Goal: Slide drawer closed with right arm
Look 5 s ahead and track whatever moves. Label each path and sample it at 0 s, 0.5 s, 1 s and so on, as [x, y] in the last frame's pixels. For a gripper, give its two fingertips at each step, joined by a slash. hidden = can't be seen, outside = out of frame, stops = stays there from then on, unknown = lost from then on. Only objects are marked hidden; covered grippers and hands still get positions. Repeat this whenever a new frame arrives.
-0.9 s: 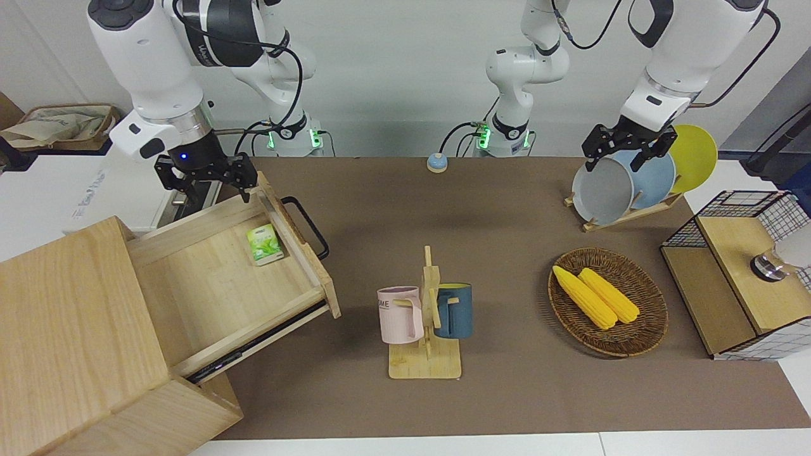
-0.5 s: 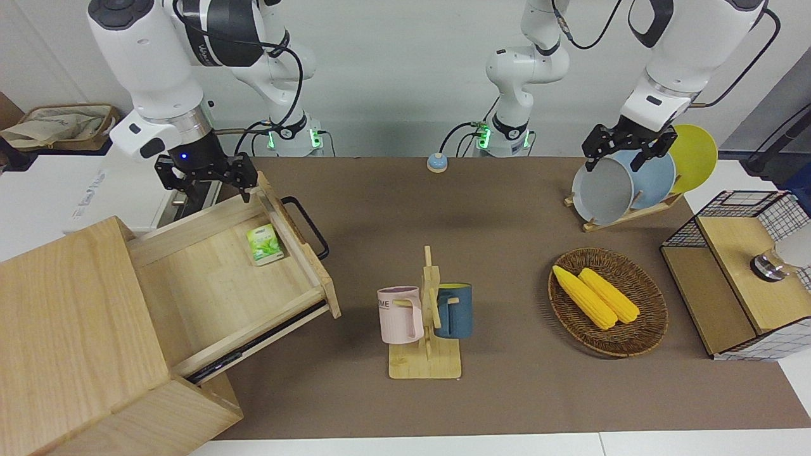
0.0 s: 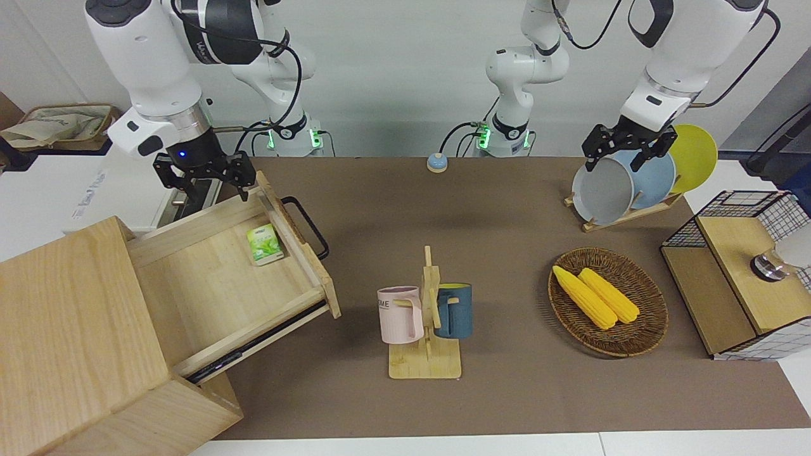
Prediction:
wooden drawer with black handle: [229, 279] [229, 279] [229, 279] [229, 279] [229, 279] [229, 279] [229, 279] [229, 279] [229, 279] [225, 281] [202, 293]
small green packet: [265, 244] [265, 244] [265, 244] [265, 244] [265, 244] [265, 244] [265, 244] [265, 244] [265, 244] [260, 247] [235, 258]
robot's right gripper: [207, 200]/[237, 199] [221, 198]/[222, 198] [215, 177]/[216, 177] [221, 147]/[221, 147] [291, 153]/[291, 153] [338, 166]/[338, 166] [350, 195]/[350, 195] [358, 212]/[358, 212] [347, 231]/[347, 231] [326, 241]/[326, 241] [303, 253]/[304, 254]

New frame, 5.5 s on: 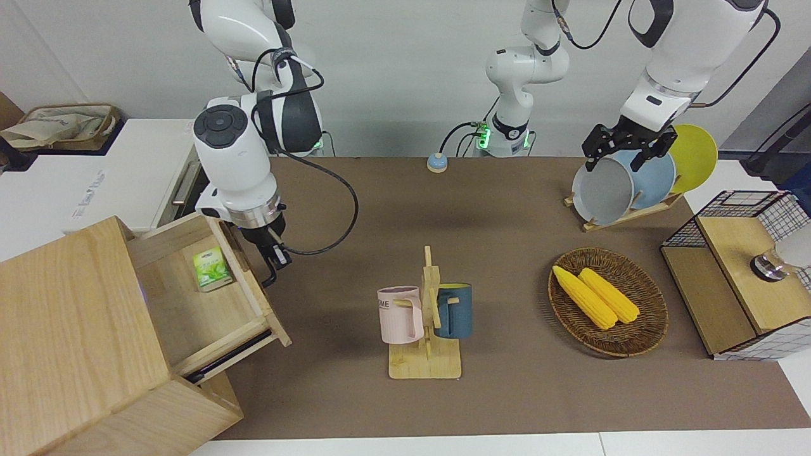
wooden drawer with black handle: [180, 304] [154, 318] [128, 332] [109, 342] stops
small green packet: [212, 269] [184, 282] [156, 295] hidden hidden hidden hidden hidden hidden hidden hidden
robot's right gripper: [279, 265]/[279, 266] [248, 271]/[249, 272] [230, 279]/[230, 279] [208, 284]/[208, 284] [207, 287]/[207, 287] [212, 289]/[212, 289] [270, 264]/[270, 264] [252, 218]/[252, 218] [265, 195]/[266, 195] [247, 201]/[270, 199] [231, 205]/[277, 203]

